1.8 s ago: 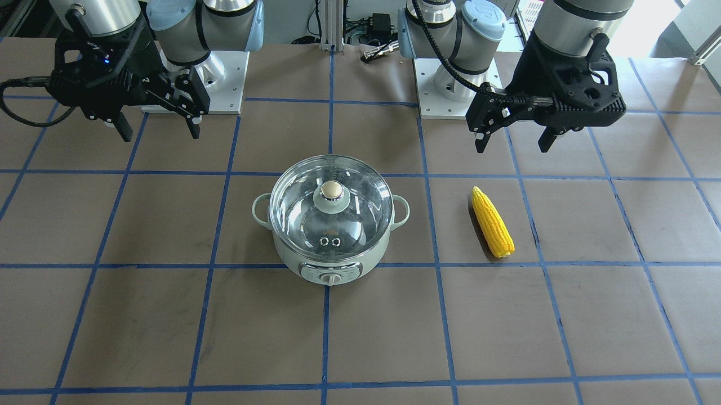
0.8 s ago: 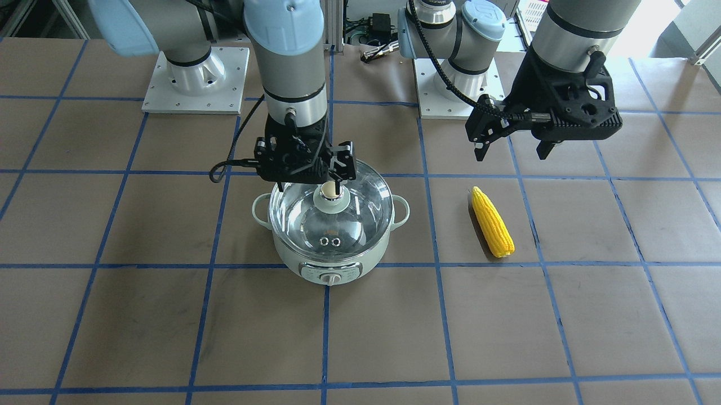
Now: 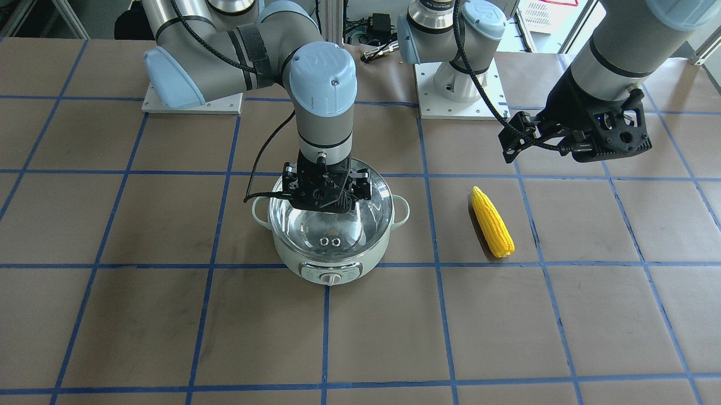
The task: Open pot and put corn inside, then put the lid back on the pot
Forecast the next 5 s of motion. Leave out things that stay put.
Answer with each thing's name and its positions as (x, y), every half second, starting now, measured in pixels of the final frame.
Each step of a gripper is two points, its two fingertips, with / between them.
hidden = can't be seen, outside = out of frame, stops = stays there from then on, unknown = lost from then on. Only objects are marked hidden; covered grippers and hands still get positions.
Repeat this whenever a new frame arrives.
glass pot lid: (331, 206) (331, 206) (331, 204) (330, 202) (324, 198) (272, 181) (220, 165) (178, 151) (175, 147) stops
robot's left gripper: (558, 154)/(508, 161) (548, 146)/(501, 153) (531, 160)/(488, 167) (522, 175)/(481, 182) (513, 197)/(474, 203) (508, 213)/(470, 219) (515, 222)/(480, 227) (521, 223)/(486, 227) (521, 225)/(487, 230) (514, 227)/(486, 231) (499, 228)/(482, 230)
robot's right gripper: (351, 210)/(305, 205) (349, 203)/(304, 198) (350, 201)/(310, 196) (343, 202)/(318, 199) (343, 191)/(317, 189) (311, 170)/(283, 168) (210, 149)/(179, 147) (191, 137)/(159, 136) (187, 135)/(155, 133) stops

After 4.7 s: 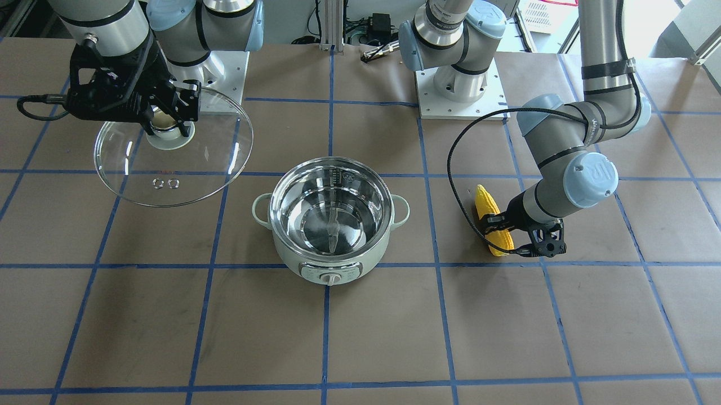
yellow corn cob: (493, 220) (495, 211) (472, 202) (430, 193) (387, 184) (359, 194) (333, 206) (331, 213) (331, 220) (331, 224) (330, 227)
robot's left gripper: (507, 228)/(484, 231) (499, 224)/(486, 226) (501, 209)/(489, 210) (471, 196)/(456, 197) (396, 182)/(381, 180) (361, 195)/(346, 193) (341, 204)/(325, 203) (338, 213)/(323, 212) (342, 215)/(327, 214) (348, 229)/(315, 229) (354, 226)/(308, 225)

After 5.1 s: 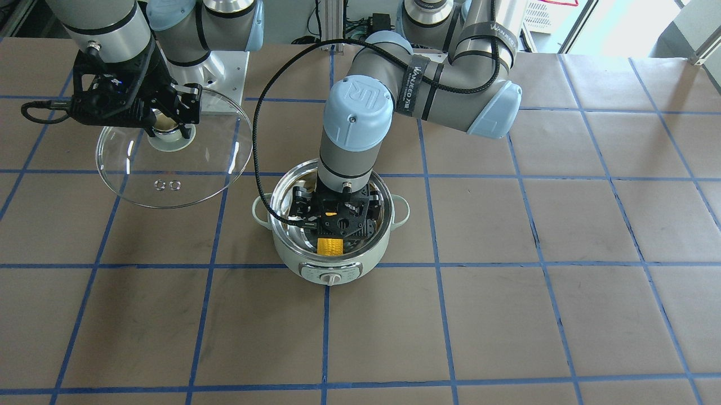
glass pot lid: (175, 149) (227, 167) (279, 186) (326, 204) (329, 205) stops
robot's left gripper: (355, 224)/(308, 223) (388, 211)/(339, 206) (451, 171)/(397, 168) (475, 162)/(421, 161) (500, 163)/(447, 167) stops
robot's right gripper: (186, 135)/(155, 133) (205, 151)/(174, 149) (294, 178)/(266, 176) (337, 202)/(312, 201) (342, 205)/(317, 203) (345, 203)/(320, 201) (345, 202)/(320, 201) (344, 202)/(319, 200) (342, 200)/(318, 198) (344, 201)/(318, 199) (347, 200)/(310, 198)

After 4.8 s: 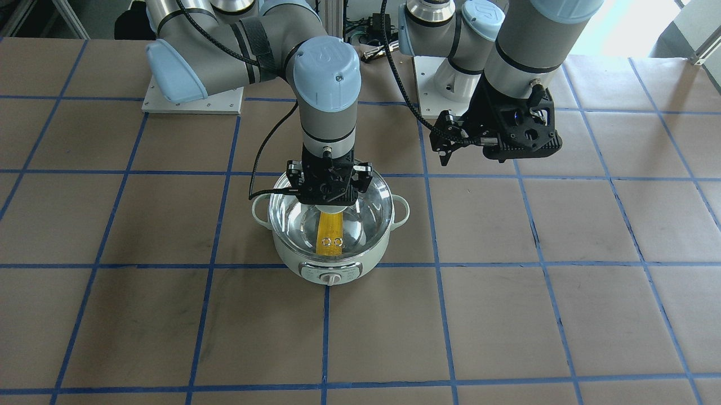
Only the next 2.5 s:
robot's right gripper: (345, 201)/(314, 200) (330, 188)/(282, 187) (290, 158)/(235, 156) (192, 149)/(130, 147) (165, 144)/(102, 142) (166, 143)/(104, 141)

